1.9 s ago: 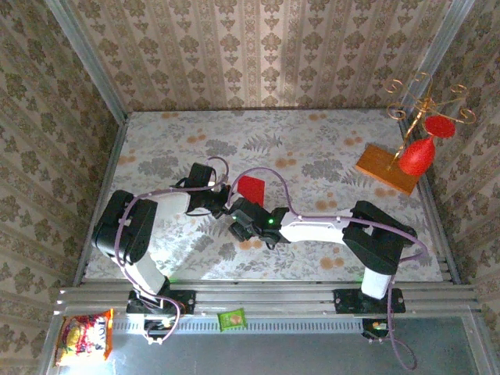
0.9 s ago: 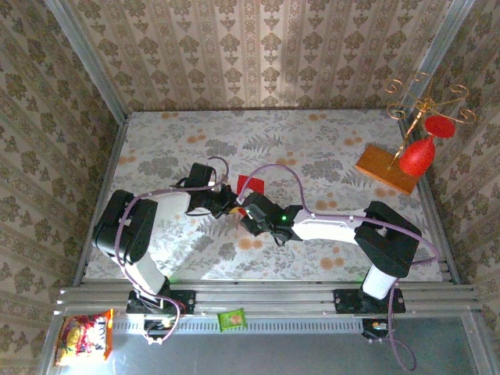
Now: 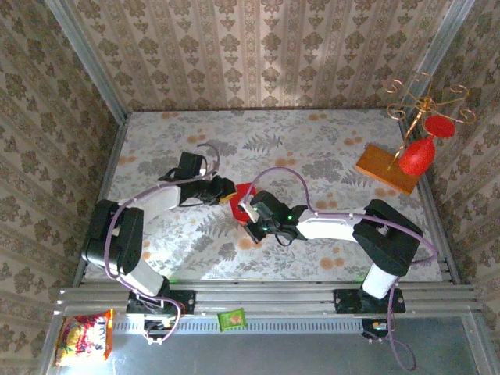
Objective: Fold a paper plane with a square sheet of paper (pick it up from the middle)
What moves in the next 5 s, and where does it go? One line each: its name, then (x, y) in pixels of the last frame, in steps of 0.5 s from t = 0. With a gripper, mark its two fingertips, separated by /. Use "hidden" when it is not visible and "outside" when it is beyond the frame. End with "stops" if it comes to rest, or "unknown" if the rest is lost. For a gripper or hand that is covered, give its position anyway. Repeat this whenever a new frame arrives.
robot's left gripper: (233, 195)/(237, 192) (241, 201)/(243, 199) (244, 204)/(245, 204) (248, 206)/(249, 205) stops
robot's right gripper: (247, 225)/(248, 224) (248, 230)/(248, 229) (256, 222)/(257, 222) (257, 219)/(257, 218) (257, 222)/(258, 222) stops

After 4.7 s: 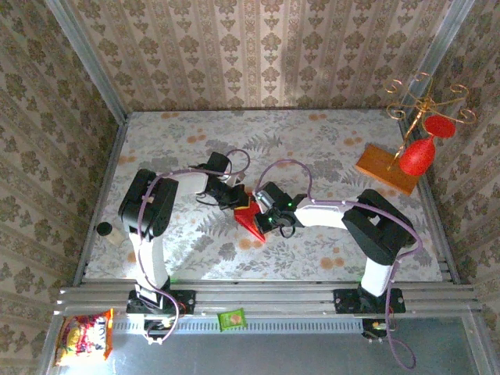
robot's left gripper: (249, 206)/(249, 206) (239, 198)/(242, 197) (240, 210)/(241, 209) (247, 218)/(248, 218) (245, 220)/(245, 220) (244, 222)/(244, 222) (244, 222)/(244, 222) (246, 218)/(246, 218) stops
robot's right gripper: (259, 222)/(260, 222) (259, 222)/(260, 222) (256, 222)/(257, 222) (256, 223)/(257, 222) (256, 223)/(258, 222) (255, 223)/(258, 222) (253, 216)/(262, 213) (257, 219)/(263, 218) (250, 226)/(252, 226) (252, 226)/(254, 226) (255, 227)/(256, 226)

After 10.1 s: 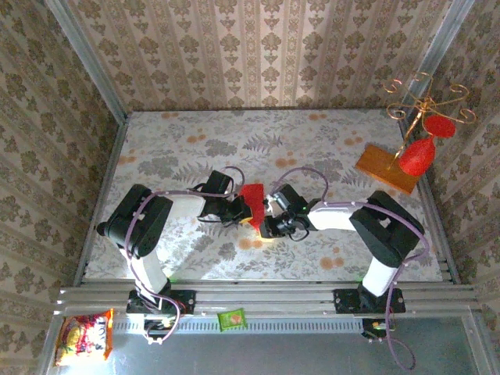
robot's left gripper: (250, 218)/(251, 218) (251, 217)/(251, 217) (253, 216)/(253, 216) (253, 214)/(254, 213) (254, 216)/(255, 216) (247, 211)/(248, 211) (230, 200)/(231, 200) (219, 197)/(226, 192) (229, 208)/(240, 201) (237, 208)/(245, 203) (236, 208)/(244, 202)
robot's right gripper: (261, 233)/(264, 233) (261, 225)/(263, 224) (261, 223)/(262, 223) (260, 222)/(262, 223) (260, 222)/(262, 223) (261, 222)/(263, 222) (261, 221)/(263, 222) (255, 210)/(263, 211) (256, 210)/(263, 212) (263, 210)/(266, 211) (265, 211)/(268, 212)

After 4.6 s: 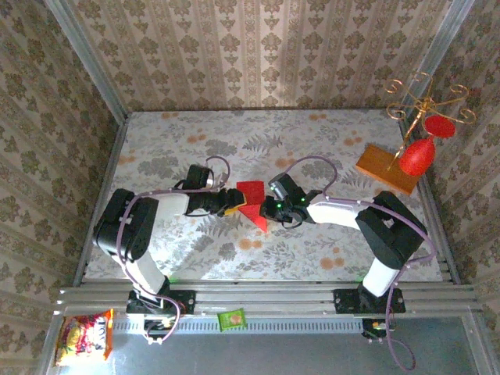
robot's right gripper: (263, 210)/(267, 211) (266, 212)/(268, 213) (266, 213)/(269, 214) (267, 213)/(269, 214) (268, 213)/(271, 214) (269, 211)/(274, 212) (274, 205)/(289, 202) (249, 216)/(259, 208) (252, 217)/(259, 211) (254, 216)/(260, 211) (256, 214)/(260, 211)

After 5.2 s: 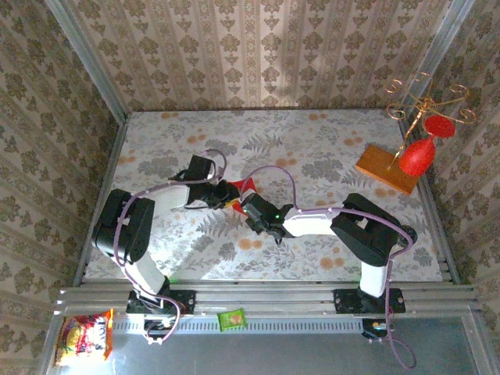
robot's left gripper: (236, 200)/(240, 197) (213, 192)/(220, 185) (222, 201)/(229, 195) (240, 206)/(246, 201) (246, 206)/(251, 201) (249, 203)/(252, 201) (253, 200)/(255, 198) (255, 200)/(256, 199) (249, 196)/(251, 194) stops

